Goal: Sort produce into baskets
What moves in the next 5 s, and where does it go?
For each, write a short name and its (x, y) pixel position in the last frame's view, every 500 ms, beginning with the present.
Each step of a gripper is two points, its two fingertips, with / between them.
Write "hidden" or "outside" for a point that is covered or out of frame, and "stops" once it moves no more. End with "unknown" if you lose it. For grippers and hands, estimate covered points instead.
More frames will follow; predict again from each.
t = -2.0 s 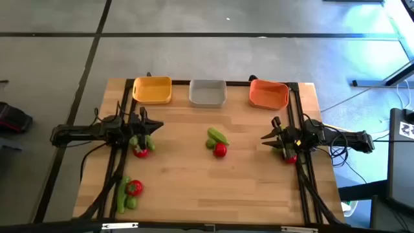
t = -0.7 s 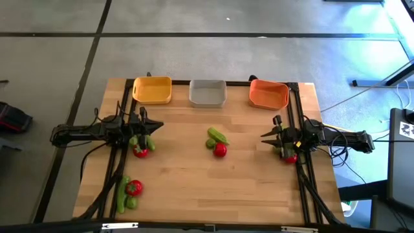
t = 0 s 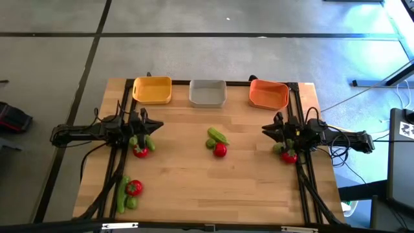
short light green cucumber: (218, 136) (218, 136) (218, 136) (218, 136) (218, 136) (218, 136) (218, 136) (218, 135) (218, 132) (230, 117) (253, 100)
robot's right gripper: (263, 131)/(262, 128) (263, 127)/(262, 124) (262, 121)/(262, 119) (252, 119)/(253, 117) (238, 121)/(239, 117) (221, 130)/(225, 122) (218, 138)/(221, 131) (219, 141)/(222, 134) (220, 137)/(221, 133) (233, 120)/(235, 116) (257, 104)/(260, 100)

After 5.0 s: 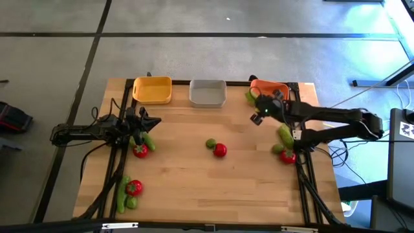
short light green cucumber: (253, 100) (261, 89) (261, 96) stops
robot's right gripper: (257, 104)/(260, 100) (263, 96)/(267, 93) (260, 101)/(264, 98) (259, 101)/(266, 95) (243, 103)/(249, 96) (228, 118)/(231, 108) (224, 131)/(226, 118) (224, 155)/(223, 139) (221, 158)/(222, 143) (218, 156)/(220, 142) (218, 154)/(220, 144)

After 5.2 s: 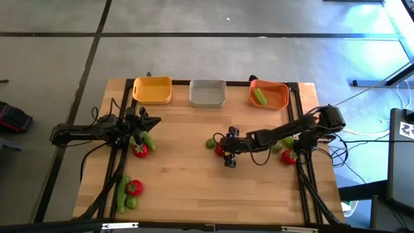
red tomato: (221, 150) (219, 131) (219, 115) (219, 100) (219, 93) (219, 95) stops
robot's left gripper: (161, 120)/(161, 120) (161, 120)/(161, 120) (161, 120)/(161, 120) (161, 120)/(161, 120) (161, 120)/(161, 120) (161, 118)/(161, 119) (160, 115)/(160, 120) (165, 114)/(165, 122) (186, 123)/(187, 132) (206, 134)/(207, 143) (209, 139)/(211, 148)
robot's right gripper: (219, 153)/(221, 143) (217, 134)/(220, 123) (216, 101)/(222, 93) (215, 93)/(221, 86) (216, 95)/(222, 89) (214, 95)/(222, 86) (213, 100)/(220, 89) (227, 123)/(231, 108) (235, 151)/(236, 135) (237, 157)/(238, 140) (237, 157)/(238, 140)

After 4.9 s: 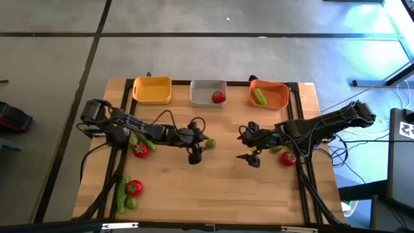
green lime: (211, 143) (211, 143) (210, 142) (188, 114) (170, 92) hidden hidden hidden hidden (151, 96) (151, 96)
robot's left gripper: (209, 140)/(210, 148) (211, 139)/(213, 147) (211, 140)/(213, 145) (195, 111)/(199, 117) (164, 85)/(170, 89) (153, 87)/(159, 89) (154, 90)/(162, 93) (167, 93)/(173, 100) (177, 115)/(179, 124) (166, 134)/(165, 145) (156, 139)/(153, 149)

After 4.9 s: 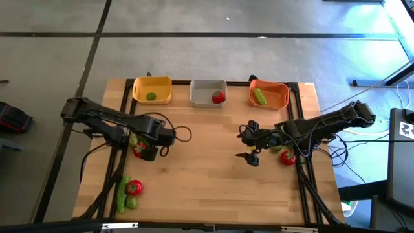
long green cucumber: (144, 138) (144, 138) (142, 138) (145, 138) hidden hidden (223, 146) (225, 145) (246, 125) (268, 101) (270, 95)
robot's left gripper: (158, 139)/(155, 149) (154, 140)/(150, 149) (150, 141)/(147, 148) (158, 144)/(157, 147) (187, 143)/(186, 146) (216, 141)/(215, 145) (225, 141)/(225, 145) (224, 140)/(224, 146) (206, 143)/(206, 152) (210, 149)/(210, 158) (210, 149)/(210, 158)
robot's right gripper: (236, 155)/(238, 138) (236, 155)/(238, 138) (236, 155)/(238, 138) (236, 155)/(238, 138) (235, 155)/(236, 139) (229, 155)/(231, 139) (219, 156)/(221, 141) (220, 149)/(221, 144) (236, 129)/(238, 123) (260, 99)/(264, 95) (267, 93)/(271, 89)

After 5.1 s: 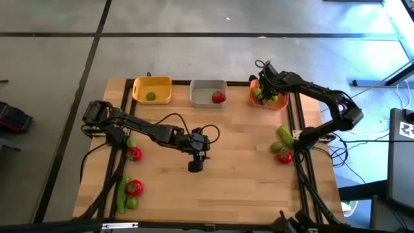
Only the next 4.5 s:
green lime: (276, 148) (276, 148) (276, 148) (276, 148) (276, 148) (276, 148) (273, 147) (259, 145) (245, 144) (228, 145)
robot's left gripper: (210, 149)/(210, 158) (210, 149)/(210, 158) (210, 149)/(210, 158) (210, 149)/(210, 158) (209, 152)/(209, 162) (209, 154)/(209, 163) (210, 154)/(210, 163) (211, 154)/(211, 163) (209, 160)/(208, 168) (213, 157)/(212, 164)
robot's right gripper: (267, 93)/(271, 90) (266, 97)/(273, 92) (265, 104)/(272, 97) (265, 126)/(271, 118) (266, 139)/(270, 129) (276, 150)/(280, 140) (278, 152)/(281, 142) (272, 149)/(273, 144) (242, 146)/(244, 141) (227, 146)/(228, 142)

